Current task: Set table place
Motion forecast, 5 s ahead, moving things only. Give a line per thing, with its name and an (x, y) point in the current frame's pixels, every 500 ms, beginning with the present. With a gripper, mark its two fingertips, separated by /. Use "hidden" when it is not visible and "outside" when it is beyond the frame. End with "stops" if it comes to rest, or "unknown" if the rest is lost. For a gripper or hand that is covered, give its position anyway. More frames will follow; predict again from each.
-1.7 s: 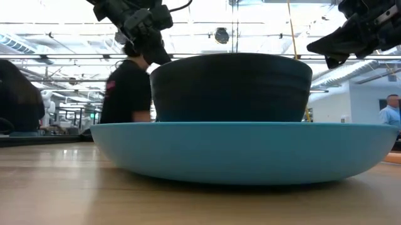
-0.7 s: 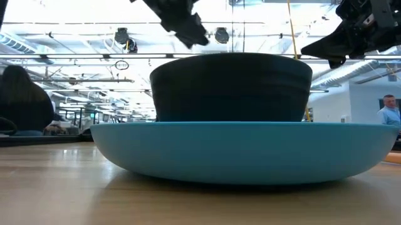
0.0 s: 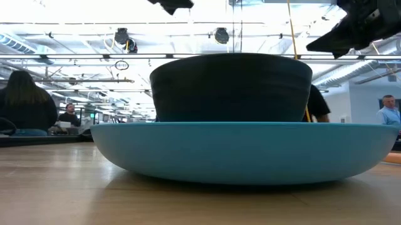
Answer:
robot's left gripper: (189, 7)/(189, 7) (166, 31)/(166, 31) (163, 40)/(162, 40) (163, 40)/(162, 40) (160, 45)/(160, 45) (159, 47)/(159, 47) (159, 47)/(158, 47) (157, 51)/(156, 51) stops
robot's right gripper: (308, 49)/(308, 49) (334, 57)/(334, 57) (396, 88)/(396, 88) outside (391, 108)/(397, 120) (392, 139)/(399, 147) (394, 165)/outside (387, 163)/(391, 166) (397, 163)/outside outside (395, 172)/outside

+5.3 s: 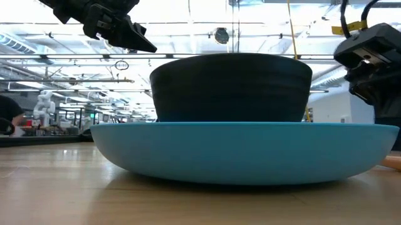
robot's left gripper: (155, 50)/(154, 50) (154, 51)/(153, 51) (150, 16)/(149, 16) outside (142, 25)/(141, 25) (150, 39)/(150, 39) (153, 62)/(152, 61) (141, 75)/(141, 74) (127, 95)/(124, 81) (123, 105)/(119, 90) (131, 126)/(129, 115)
robot's right gripper: (390, 162)/outside (350, 103)/(360, 113) (308, 33)/(308, 34) (284, 16)/(284, 16) (278, 59)/(278, 59) (281, 74)/(281, 74) stops

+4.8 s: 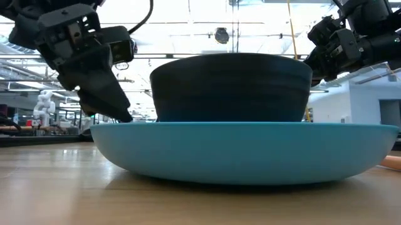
robot's left gripper: (131, 119)/(128, 106) (134, 125)/(132, 114) (138, 125)/(138, 117) (150, 128)/(150, 124) (155, 120)/(158, 118) (155, 121)/(157, 119) (154, 121)/(155, 120) (154, 122)/(154, 121) (153, 122)/(153, 123) stops
robot's right gripper: (280, 75)/(280, 75) (280, 75)/(280, 75) (280, 75)/(280, 75) (284, 84)/(284, 84) (284, 87)/(284, 87) (289, 103)/(289, 103) (285, 116)/(285, 121) (284, 121)/(284, 128) (283, 124)/(283, 131) (283, 128)/(283, 135) (283, 128)/(283, 136)

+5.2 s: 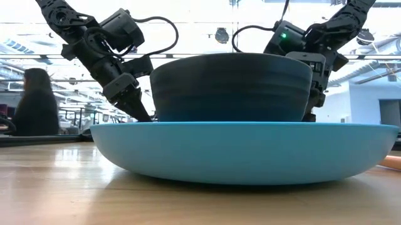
robot's right gripper: (283, 129)/(283, 136) (279, 133)/(280, 140) (276, 135)/(277, 142) (274, 135)/(274, 140) (270, 133)/(271, 138) (272, 139)/(273, 144) (264, 140)/(264, 140) (259, 136)/(259, 136) (257, 131)/(257, 131) stops

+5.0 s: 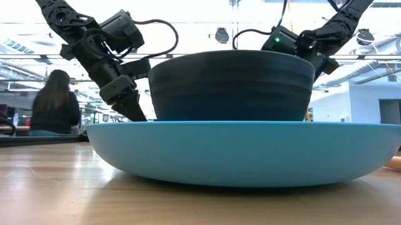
robot's right gripper: (259, 128)/(259, 128) (257, 128)/(257, 128) (257, 128)/(257, 128) (260, 128)/(260, 128) (271, 128)/(271, 135) (273, 127)/(273, 135) (273, 132)/(273, 140) (268, 131)/(269, 139) stops

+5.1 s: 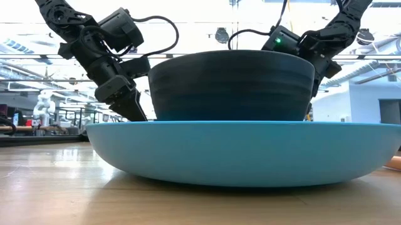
robot's left gripper: (149, 125)/(148, 126) (149, 125)/(148, 127) (149, 125)/(148, 127) (148, 126)/(146, 128) (148, 126)/(146, 128) (149, 125)/(148, 126) (171, 102)/(171, 103) (182, 83)/(184, 82) (186, 72)/(189, 71) (190, 64)/(191, 62) (191, 63)/(192, 61)
robot's right gripper: (265, 133)/(266, 141) (264, 138)/(265, 146) (263, 138)/(264, 145) (260, 148)/(261, 152) (252, 144)/(252, 144) (243, 110)/(243, 110) (247, 75)/(247, 75) (247, 75)/(247, 75) (247, 72)/(247, 72) (247, 69)/(247, 69) (247, 68)/(247, 68)

